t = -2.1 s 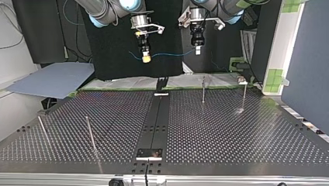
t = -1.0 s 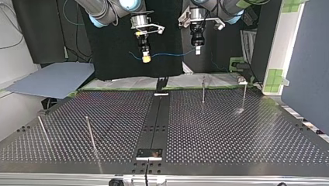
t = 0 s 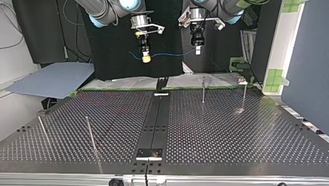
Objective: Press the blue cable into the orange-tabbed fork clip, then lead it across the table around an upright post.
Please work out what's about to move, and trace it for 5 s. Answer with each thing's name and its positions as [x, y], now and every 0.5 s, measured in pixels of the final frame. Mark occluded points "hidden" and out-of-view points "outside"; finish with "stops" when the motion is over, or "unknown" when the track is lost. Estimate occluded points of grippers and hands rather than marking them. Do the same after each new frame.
blue cable: [186, 53] [186, 53] [186, 53] [186, 53] [186, 53] [189, 49] [189, 48] [189, 48] [189, 48] [188, 52] [189, 59]
robot's left gripper: [198, 54] [198, 54] [198, 54] [198, 54] [198, 53] [199, 50] [199, 50] [199, 50] [198, 47] [198, 50] [198, 55]
robot's right gripper: [147, 59] [147, 59] [147, 59] [147, 59] [147, 59] [153, 53] [153, 52] [153, 52] [155, 58] [154, 66] [158, 72]

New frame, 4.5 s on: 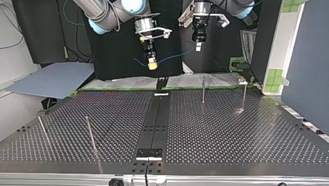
blue cable: [188, 52] [189, 59] [190, 65] [192, 70] [193, 73] [194, 74] [195, 74] [195, 75] [194, 78] [193, 83] [193, 84]
robot's left gripper: [198, 50] [198, 55] [198, 64] [204, 67] [210, 73] [210, 79] [215, 80] [216, 82] [217, 85] [218, 90] [219, 91]
robot's right gripper: [154, 66] [158, 72] [159, 76] [161, 79] [163, 77] [164, 73] [164, 71] [165, 76] [163, 80] [161, 90] [159, 92]

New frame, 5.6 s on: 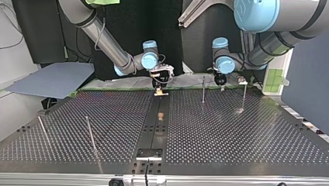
robot's left gripper: [221, 88] [215, 79] [212, 76] [209, 75] [208, 75] [208, 75] [207, 76] [203, 76] [199, 80] [199, 80] [200, 84]

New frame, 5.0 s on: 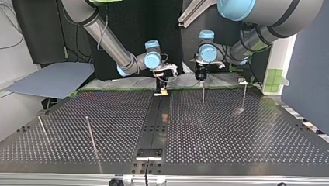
blue cable: [195, 85] [195, 84] [194, 84] [195, 85] [195, 86] [195, 86] [195, 86] [194, 86] [194, 89] [193, 93] [193, 99]
robot's left gripper: [200, 84] [192, 82] [190, 83] [193, 84] [194, 86] [196, 86] [196, 86] [195, 85] [194, 90] [194, 94] [197, 101]
robot's right gripper: [164, 91] [165, 91] [164, 92] [164, 92] [164, 92] [164, 92] [164, 92] [161, 98] [158, 105] [156, 113] [153, 117]

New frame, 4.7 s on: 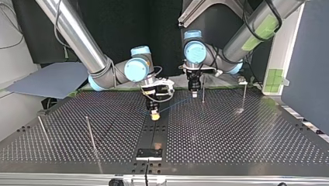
blue cable: [193, 96] [193, 102] [193, 110] [190, 119] [186, 128] [178, 137] [171, 141] [164, 144] [155, 141] [148, 138] [144, 136]
robot's left gripper: [195, 96] [196, 103] [196, 110] [193, 120] [186, 128] [178, 141] [166, 144] [153, 147] [138, 145] [124, 147] [115, 142]
robot's right gripper: [155, 115] [152, 119] [146, 127] [138, 131] [129, 136] [120, 140] [108, 143] [97, 145] [87, 145] [75, 145] [64, 144]

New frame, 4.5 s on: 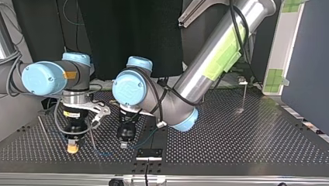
blue cable: [148, 138] [144, 136] [141, 133] [140, 130] [141, 126] [143, 122] [143, 120] [143, 119] [142, 118] [140, 118] [137, 120]
robot's left gripper: [124, 147] [115, 142] [113, 140] [113, 139] [118, 133] [119, 133] [122, 125] [126, 126] stops
robot's right gripper: [75, 145] [64, 144] [58, 140] [58, 137] [61, 134] [63, 132] [64, 128] [67, 121] [75, 110] [80, 99] [80, 87]

